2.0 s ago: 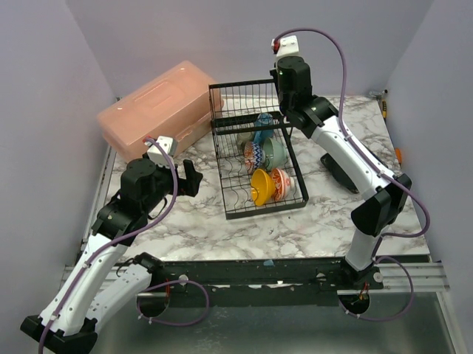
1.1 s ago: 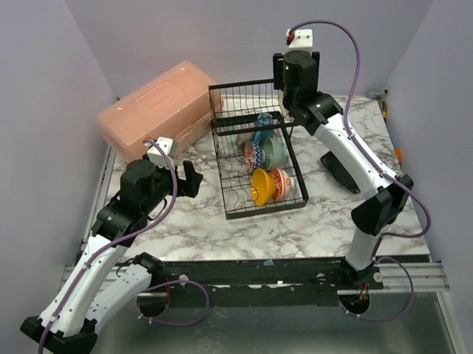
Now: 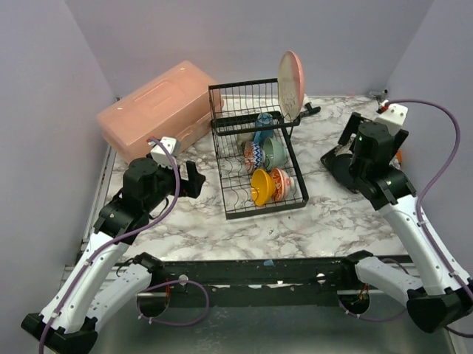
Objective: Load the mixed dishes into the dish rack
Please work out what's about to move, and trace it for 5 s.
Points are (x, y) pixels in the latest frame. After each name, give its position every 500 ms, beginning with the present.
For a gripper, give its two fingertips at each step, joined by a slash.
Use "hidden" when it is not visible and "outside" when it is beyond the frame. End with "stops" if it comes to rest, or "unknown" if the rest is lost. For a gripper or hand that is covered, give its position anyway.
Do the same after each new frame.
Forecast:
round black plate: (350, 171) (350, 171) (350, 171) (350, 171) (350, 170) (350, 169) (350, 168) (372, 139) (366, 104) (331, 76) (283, 77)
robot's right gripper: (355, 128)/(384, 140) (371, 163)/(388, 182) (362, 176)/(369, 192) (361, 174)/(365, 187) (360, 176)/(364, 189) (357, 177)/(358, 183) (356, 180)/(356, 181) (380, 154)/(380, 154) (375, 114)/(375, 114) (344, 88)/(345, 88) (296, 80)/(297, 80)

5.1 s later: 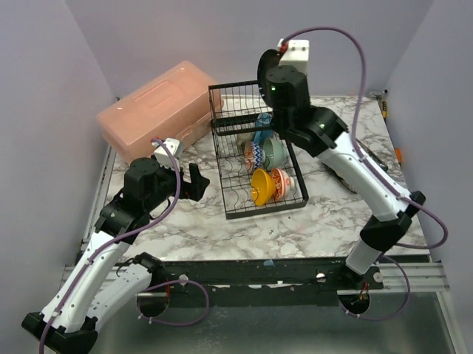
round black plate: (272, 78) (278, 88) (277, 92) stops
robot's right gripper: (290, 84)/(290, 84) (288, 85)/(288, 85) (287, 92)/(287, 92) (283, 99)/(284, 99) (283, 98)/(285, 98) (275, 97)/(289, 97) (298, 103)/(321, 105) (357, 126)/(377, 137) (370, 161)/(379, 172) (356, 173)/(358, 183) (354, 173)/(356, 183)

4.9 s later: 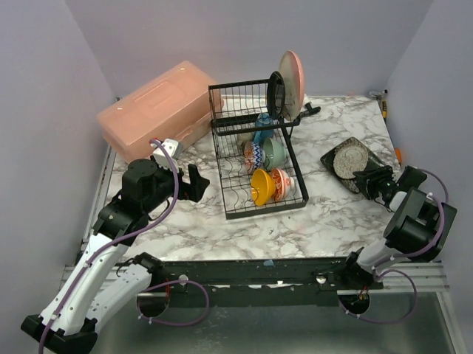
speckled beige plate: (351, 161) (350, 160) (348, 161) (348, 167) (349, 171) (350, 175) (350, 176) (350, 176) (350, 176) (361, 153) (357, 90)
robot's right gripper: (355, 173)/(356, 183) (355, 170)/(355, 176) (355, 174)/(355, 175) (353, 183)/(353, 183) (353, 190)/(354, 192) (350, 184)/(351, 196) (345, 186)/(344, 196) (346, 184)/(343, 192) (343, 188)/(343, 188) (356, 168)/(356, 168) (358, 110)/(358, 110)

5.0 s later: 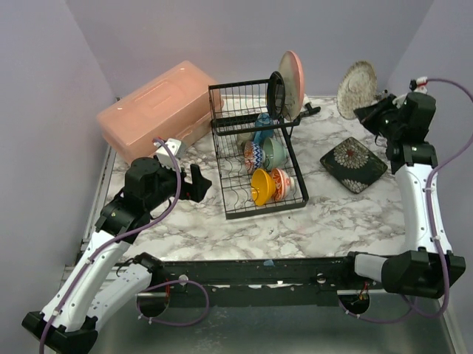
speckled beige plate: (357, 90) (307, 43) (280, 69) hidden hidden hidden hidden (260, 101) stops
robot's right gripper: (358, 112)/(358, 112) (312, 68)/(313, 68) (271, 91)/(271, 91) (274, 104)/(274, 104) (270, 108)/(271, 108) (267, 114)/(268, 114) (264, 114)/(272, 113) (275, 111)/(289, 111) (349, 139)/(364, 146) (372, 188)/(375, 200) (359, 185)/(359, 196)

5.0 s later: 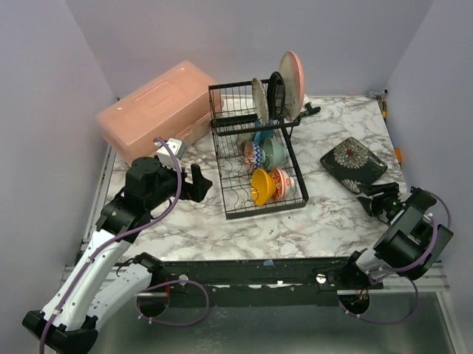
dark square floral plate: (354, 164) (354, 164) (354, 164) (354, 162) (369, 150) (387, 109) (370, 93) (349, 88) (336, 88) (327, 90) (324, 92)
robot's left gripper: (188, 174)/(211, 182) (189, 174)/(212, 182) (189, 174)/(212, 182) (190, 175)/(213, 182) (190, 175)/(213, 182) (194, 177)/(216, 185) (240, 154)/(255, 153) (292, 105)/(307, 97) (301, 98)/(309, 93) (299, 95)/(304, 91) (299, 104)/(300, 103)
robot's right gripper: (359, 185)/(359, 197) (359, 185)/(357, 195) (353, 182)/(352, 190) (350, 183)/(350, 183) (363, 172)/(363, 172) (380, 138)/(380, 139) (367, 123)/(367, 124) (354, 119)/(354, 120) (342, 120)/(342, 121) (336, 122)/(336, 123) (336, 120)/(338, 127)

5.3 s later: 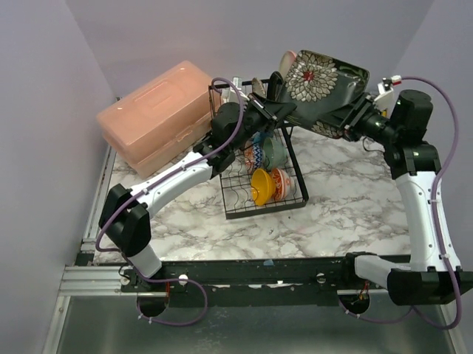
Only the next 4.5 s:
dark square floral plate: (322, 94) (281, 91) (249, 84) (250, 80) (248, 89) stops
robot's left gripper: (293, 105)/(294, 104) (256, 117)/(266, 105) (178, 136)/(202, 135) (170, 149)/(195, 151) (170, 150)/(195, 151) (169, 150)/(195, 152) (169, 150)/(194, 152) (168, 151)/(194, 153) (165, 146)/(192, 150) (123, 157)/(152, 165)
robot's right gripper: (318, 117)/(321, 122) (280, 109)/(282, 110) (253, 107)/(256, 108) (262, 99)/(264, 99) (257, 106)/(260, 106) (254, 109)/(256, 109) (247, 108)/(259, 107) (248, 98)/(273, 100) (296, 130)/(327, 131) (349, 147)/(375, 148)

